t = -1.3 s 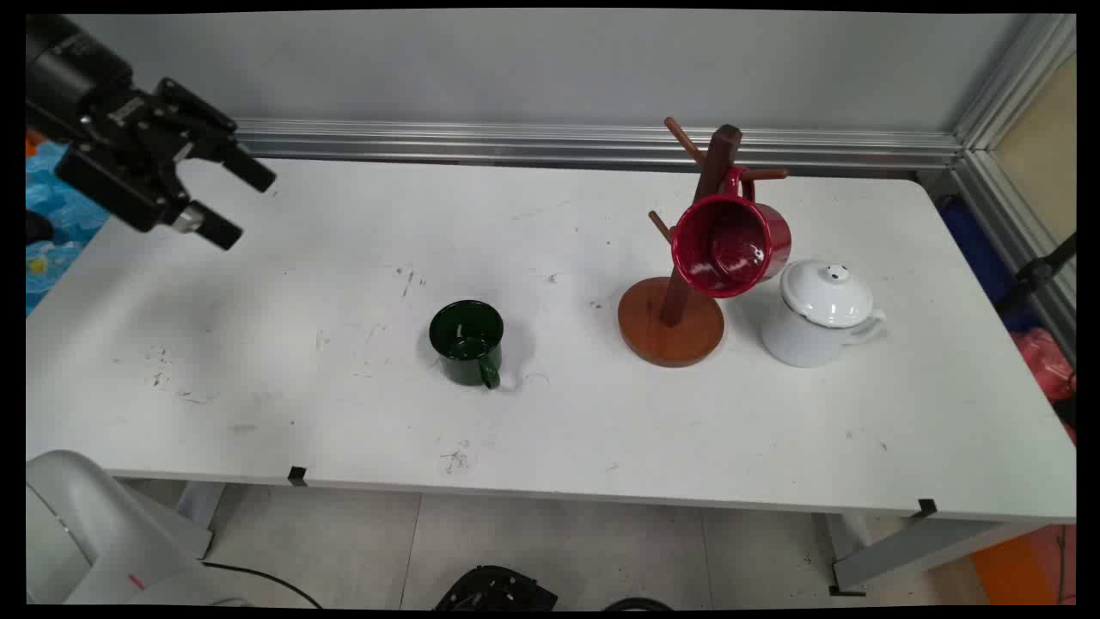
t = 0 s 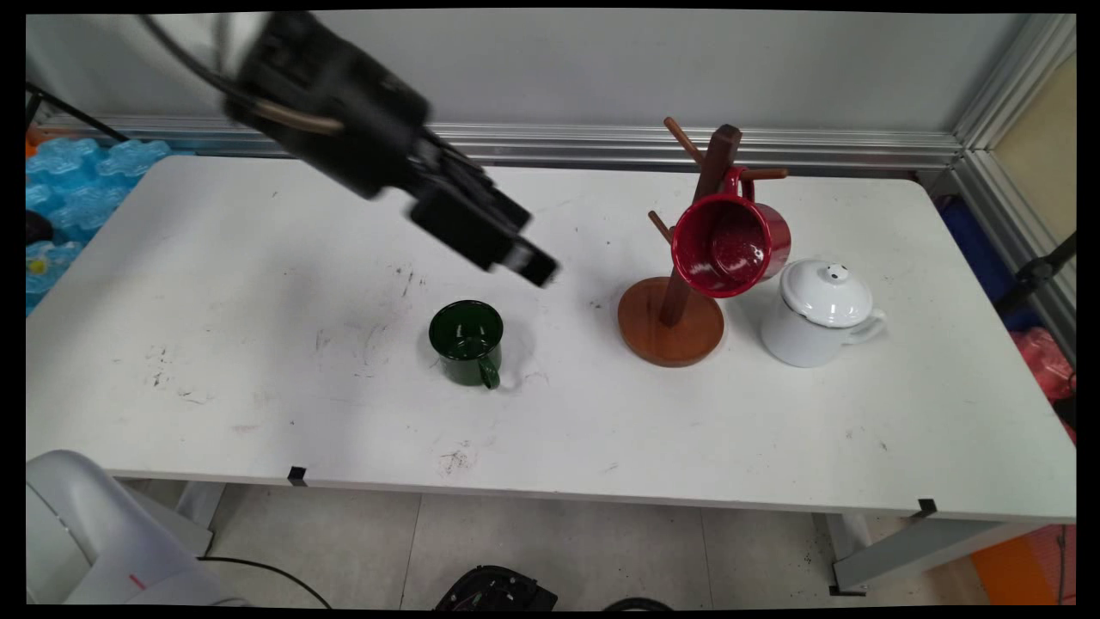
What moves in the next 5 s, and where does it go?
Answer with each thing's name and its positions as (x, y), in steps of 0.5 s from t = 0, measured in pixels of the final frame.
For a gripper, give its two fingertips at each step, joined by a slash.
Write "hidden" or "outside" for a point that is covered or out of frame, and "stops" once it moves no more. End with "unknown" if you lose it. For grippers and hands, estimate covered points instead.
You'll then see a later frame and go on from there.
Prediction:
red mug: (731, 239) (731, 239) (731, 239) (731, 239) (731, 239) (729, 237) (724, 229) (730, 220) (749, 218) (767, 226) (736, 228)
black two-finger gripper: (550, 277)/(524, 224) (660, 278)/(620, 231) (753, 274)/(700, 230) (817, 264)/(753, 218) (827, 262)/(762, 215) (796, 258)/(739, 209) (772, 253)/(723, 205) (775, 246)/(728, 199) (795, 244)/(744, 197) (817, 253)/(764, 204) (788, 260)/(743, 206)

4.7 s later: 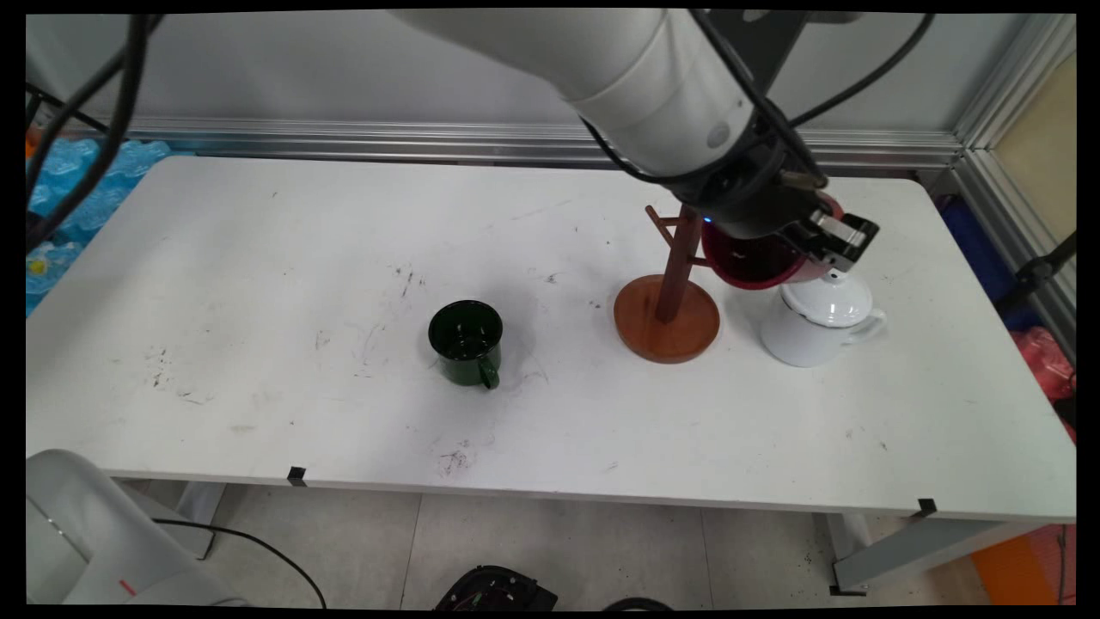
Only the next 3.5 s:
red mug: (773, 230) (703, 226) (588, 184) (511, 153) (486, 169) (476, 203) (472, 229) (468, 255)
black two-finger gripper: (825, 258)/(772, 208) (756, 263)/(717, 205) (611, 226)/(602, 166) (514, 192)/(521, 134) (482, 205)/(491, 150) (469, 237)/(477, 184) (465, 263)/(471, 210) (461, 289)/(465, 236)

